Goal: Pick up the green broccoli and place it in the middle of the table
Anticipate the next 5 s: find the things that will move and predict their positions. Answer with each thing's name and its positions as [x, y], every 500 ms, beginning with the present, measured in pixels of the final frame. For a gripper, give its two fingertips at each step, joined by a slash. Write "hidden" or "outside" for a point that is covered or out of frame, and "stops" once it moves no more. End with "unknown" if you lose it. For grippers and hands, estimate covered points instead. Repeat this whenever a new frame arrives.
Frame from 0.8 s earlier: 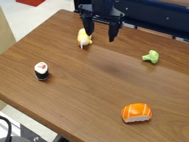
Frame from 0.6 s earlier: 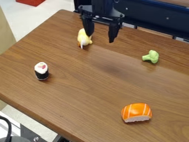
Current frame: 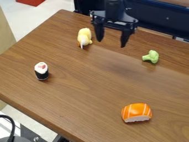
green toy broccoli: [152, 57] [152, 57] [152, 57] [152, 57] [152, 57] [152, 57] [152, 57] [152, 55] [150, 48] [149, 42] [136, 37]
black robot gripper: [100, 42]/[122, 47] [120, 43]/[144, 48] [136, 46]/[160, 49] [141, 51]/[165, 54] [143, 56]/[166, 59] [142, 59]/[163, 61] [141, 60]/[161, 63] [140, 60]/[159, 63] [138, 53]/[158, 56] [136, 46]/[158, 49] [123, 41]/[145, 45]

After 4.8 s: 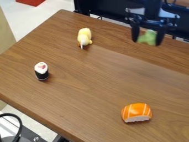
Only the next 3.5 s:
green toy broccoli: [148, 38] [117, 35] [100, 38] [102, 49] [104, 59] [103, 67] [104, 69] [104, 69]
black robot gripper: [135, 42]/[157, 45] [106, 39]/[126, 44] [89, 41]/[108, 47] [92, 52]/[110, 57] [94, 62]/[111, 68] [93, 68]/[110, 73] [95, 66]/[114, 72] [95, 50]/[118, 56]

